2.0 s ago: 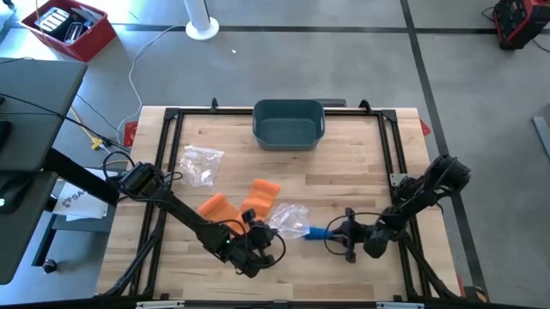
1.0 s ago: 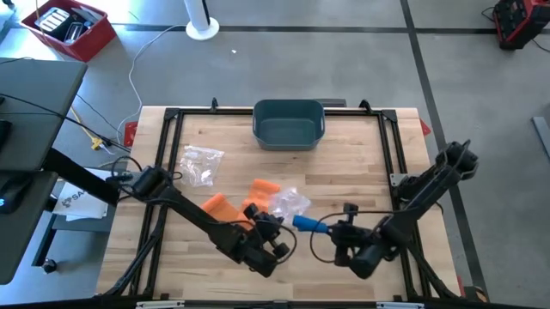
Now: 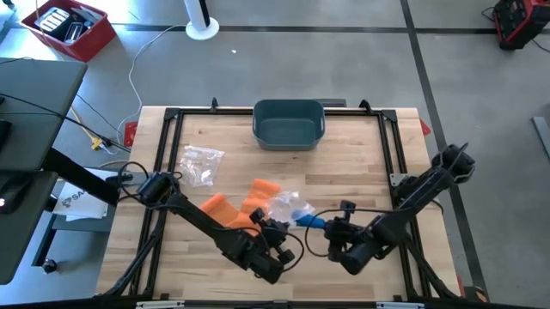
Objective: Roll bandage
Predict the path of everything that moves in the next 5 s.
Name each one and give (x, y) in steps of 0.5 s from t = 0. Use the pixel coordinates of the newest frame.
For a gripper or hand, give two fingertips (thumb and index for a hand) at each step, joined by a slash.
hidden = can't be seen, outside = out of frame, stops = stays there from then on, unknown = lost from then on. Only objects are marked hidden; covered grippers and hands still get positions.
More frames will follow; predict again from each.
blue rolled bandage: (308, 220) (299, 223) (293, 222) (294, 224) (297, 225) (298, 228) (300, 234) (298, 251) (299, 256) stops
clear plastic bag: (290, 209) (290, 213) (290, 215) (295, 221) (305, 225) (304, 227) (304, 233) (302, 247) (302, 252) stops
robot's left gripper: (288, 223)/(288, 223) (292, 227)/(292, 227) (299, 230)/(299, 230) (296, 229)/(296, 229) (297, 233)/(297, 233) (301, 234)/(302, 237) (288, 241)/(290, 250) (294, 244)/(296, 252) (295, 244)/(296, 245) (302, 245)/(303, 245) (297, 243)/(297, 243)
robot's right gripper: (321, 225)/(322, 224) (315, 224)/(316, 223) (304, 223)/(305, 222) (305, 234)/(308, 222) (314, 253)/(312, 241) (305, 241)/(305, 240) (308, 243)/(308, 243) (308, 244)/(308, 244) (308, 244)/(308, 244) (308, 245)/(308, 245) (310, 251)/(309, 242)

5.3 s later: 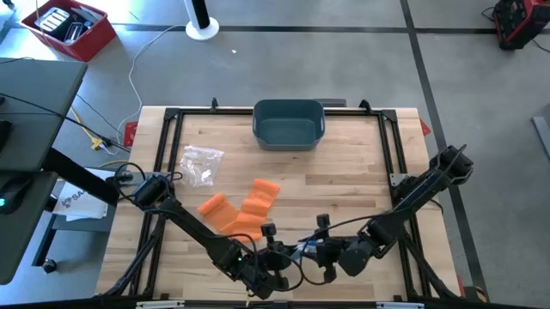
blue rolled bandage: (301, 255) (299, 256) (289, 259) (295, 257) (295, 257) (293, 254) (291, 187) (294, 139) (300, 130) (303, 132) (305, 133)
clear plastic bag: (303, 252) (302, 253) (291, 255) (299, 255) (297, 255) (296, 251) (291, 183) (293, 133) (302, 122) (307, 124) (309, 125)
robot's left gripper: (298, 246)/(298, 246) (297, 248)/(297, 248) (290, 257)/(290, 257) (288, 256)/(288, 257) (290, 253)/(290, 253) (291, 252)/(291, 252) (267, 238)/(268, 240) (248, 225)/(248, 226) (249, 223)/(249, 224) (236, 229)/(237, 230) (210, 218)/(213, 220)
robot's right gripper: (300, 253)/(299, 242) (298, 248)/(298, 247) (314, 241)/(314, 240) (322, 236)/(322, 234) (321, 248)/(320, 235) (305, 249)/(304, 240) (303, 200)/(303, 199) (301, 125)/(301, 125) (306, 123)/(309, 121) (315, 119)/(323, 113) (296, 212)/(294, 200)

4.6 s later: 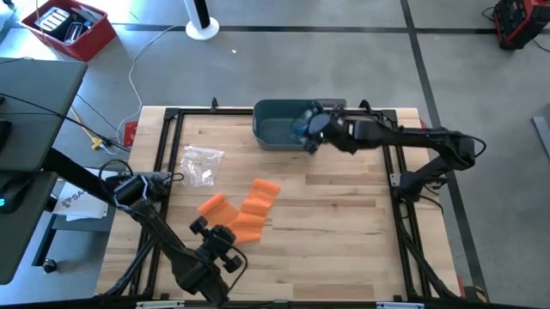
orange bandage: (242, 212) (242, 212) (242, 212) (242, 212) (242, 212) (242, 212) (243, 211) (244, 211) (245, 211) (245, 211) (255, 221)
robot's left gripper: (230, 228)/(230, 228) (210, 224)/(213, 225) (203, 224)/(212, 226) (197, 220)/(205, 224) (204, 210)/(212, 214) (204, 210)/(212, 214) (204, 199)/(212, 202) (211, 200)/(218, 203) (211, 202)/(218, 205) (213, 200)/(219, 204) (220, 203)/(225, 206)
robot's right gripper: (309, 127)/(316, 119) (296, 224)/(293, 213) (293, 225)/(291, 213) (293, 225)/(292, 213) (293, 225)/(292, 213) (293, 224)/(292, 213) (294, 224)/(293, 213) (294, 225)/(293, 213) (257, 230)/(256, 219) (247, 233)/(247, 225) (264, 241)/(264, 240)

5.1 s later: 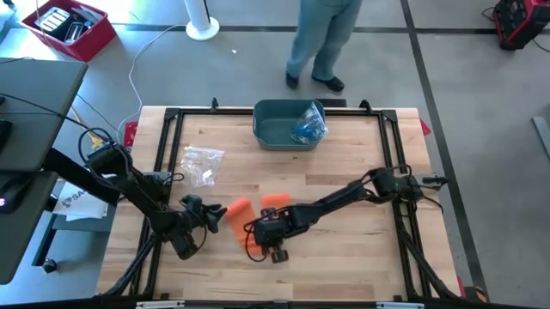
orange bandage: (258, 223) (261, 226) (262, 227) (262, 231) (261, 237) stops
robot's left gripper: (221, 206)/(226, 209) (222, 217)/(228, 222) (229, 225)/(234, 232) (229, 228)/(235, 234) (234, 236)/(239, 241) (237, 230)/(242, 235) (227, 233)/(233, 239) (224, 224)/(229, 231) (224, 225)/(230, 231) (233, 226)/(238, 232) (241, 225)/(246, 232)
robot's right gripper: (265, 242)/(265, 242) (265, 243)/(265, 242) (265, 243)/(265, 242) (271, 248)/(268, 238) (265, 229)/(265, 220) (265, 236)/(264, 227) stops

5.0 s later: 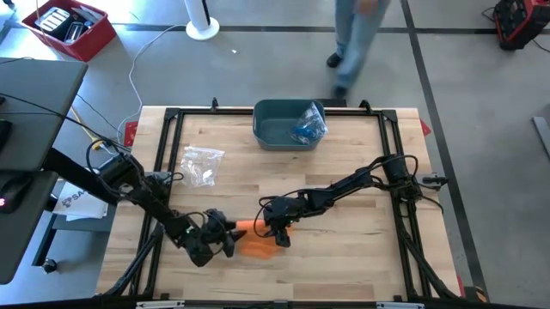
orange bandage: (261, 238) (261, 239) (253, 237) (255, 231) (257, 226) (261, 225) (266, 225) (271, 232) (276, 234) (269, 229) (269, 234)
hand on the left: (361, 10)/(365, 15) (346, 37)/(351, 41) (256, 41)/(260, 46) (194, 23)/(197, 27) (143, 9)/(147, 12) outside outside outside outside outside outside
robot's left gripper: (241, 225)/(246, 232) (243, 228)/(247, 236) (227, 232)/(231, 240) (226, 220)/(231, 228) (226, 207)/(232, 213) (225, 201)/(232, 206) (224, 199)/(231, 203) (223, 196)/(231, 199) (227, 193)/(233, 196) (227, 194)/(234, 197) (227, 197)/(234, 200)
robot's right gripper: (264, 235)/(264, 227) (264, 235)/(263, 226) (264, 235)/(264, 226) (264, 227)/(264, 218) (274, 237)/(273, 231) (284, 232)/(284, 232) (303, 257)/(303, 257) (321, 292)/(321, 292) (327, 282)/(327, 282) (304, 268)/(304, 268) (311, 266)/(309, 257)

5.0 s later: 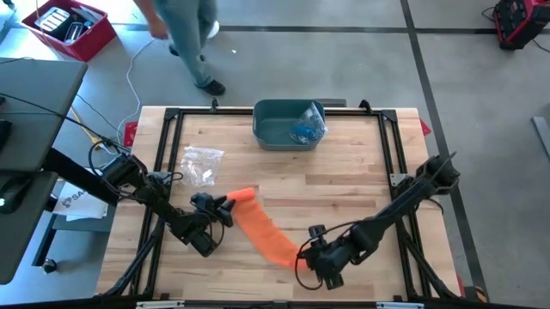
orange bandage: (269, 234) (270, 236) (270, 237) (270, 237) (271, 237) (271, 236) (272, 234) (271, 226) (268, 214) stops
hand on the right: (167, 33)/(163, 39) (248, 26)/(243, 30) (310, 12)/(306, 16) (339, 21)/(333, 26) outside outside outside outside outside outside outside
robot's left gripper: (227, 197)/(234, 200) (227, 196)/(233, 201) (231, 216)/(236, 223) (231, 213)/(238, 216) (231, 207)/(238, 210) (234, 205)/(241, 208) (238, 200)/(245, 203) (242, 196)/(243, 196) (238, 188)/(238, 188) stops
robot's right gripper: (311, 266)/(309, 257) (281, 236)/(281, 226) (283, 236)/(282, 227) (274, 225)/(275, 217) (275, 228)/(276, 220) (276, 230)/(276, 221) (276, 230)/(276, 221) (282, 238)/(281, 229) (292, 249)/(292, 240) (298, 246)/(299, 236) (301, 256)/(301, 255)

